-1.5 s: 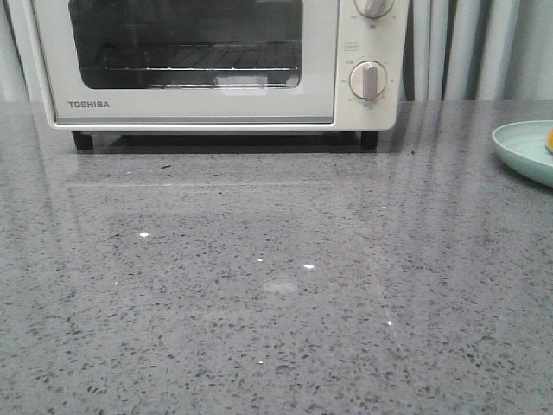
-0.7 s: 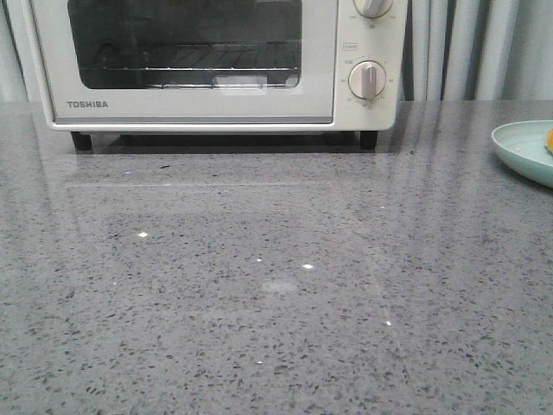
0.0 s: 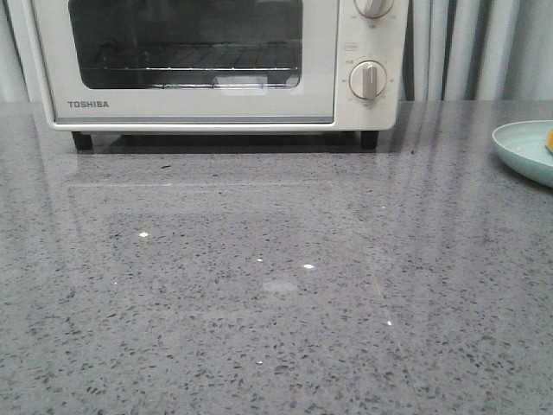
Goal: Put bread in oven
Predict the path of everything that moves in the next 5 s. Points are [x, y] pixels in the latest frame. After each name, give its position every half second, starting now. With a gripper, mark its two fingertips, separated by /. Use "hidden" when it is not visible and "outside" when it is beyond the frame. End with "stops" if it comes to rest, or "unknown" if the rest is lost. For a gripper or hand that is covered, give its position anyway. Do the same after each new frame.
oven door with glass window: [187, 57] [187, 57] [187, 57] [187, 57] [187, 57] [187, 57] [187, 57] [185, 58] [175, 75] [175, 156] [175, 156]

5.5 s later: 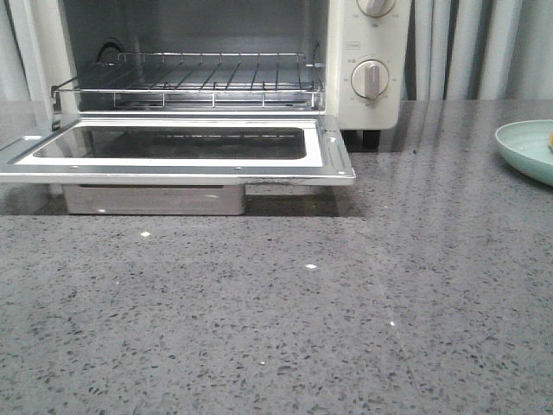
golden croissant bread: [550, 141] [550, 141] [550, 141] [548, 117] [527, 59] [424, 19] [275, 11] [214, 27] [198, 31] [210, 45] [219, 56]
right gripper: outside outside outside outside outside outside outside outside [200, 11]/[216, 10] [211, 29]/[226, 26] [209, 45]/[229, 39]

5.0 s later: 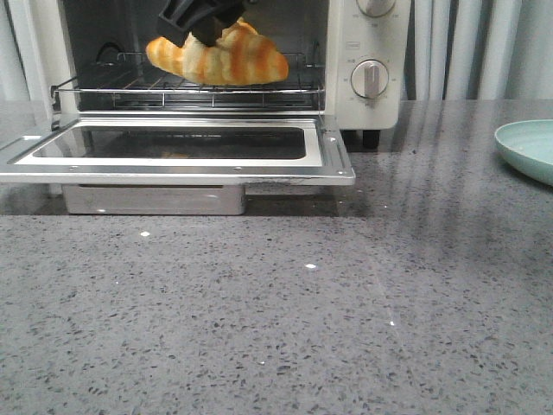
right gripper: [209, 45]/[229, 39] [196, 48]/[228, 39] [167, 29]/[194, 8] outside outside outside outside outside outside outside outside

